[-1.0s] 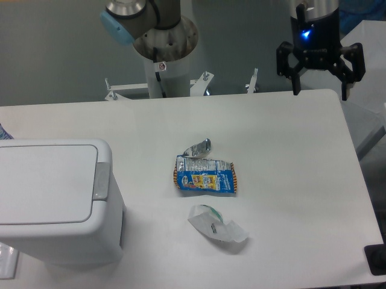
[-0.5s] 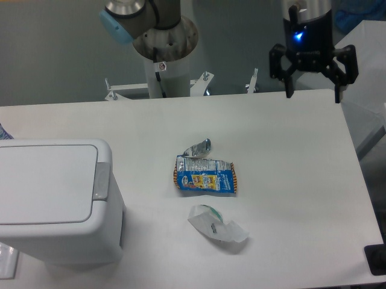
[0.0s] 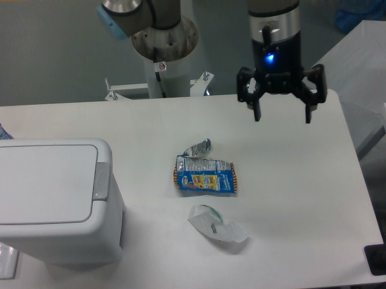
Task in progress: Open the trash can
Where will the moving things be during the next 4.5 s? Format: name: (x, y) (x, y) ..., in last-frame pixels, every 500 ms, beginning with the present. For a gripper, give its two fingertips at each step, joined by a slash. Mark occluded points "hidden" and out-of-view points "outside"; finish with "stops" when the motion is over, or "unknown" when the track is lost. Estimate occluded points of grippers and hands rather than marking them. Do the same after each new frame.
gripper: (308, 120)/(260, 119) (276, 146)/(226, 148) (235, 174)/(184, 181) (179, 188)/(129, 198) (161, 186)/(112, 195) (156, 183)/(109, 191) (157, 183)/(110, 191) (157, 183)/(110, 191) (157, 183)/(110, 191) (165, 182)/(113, 190)

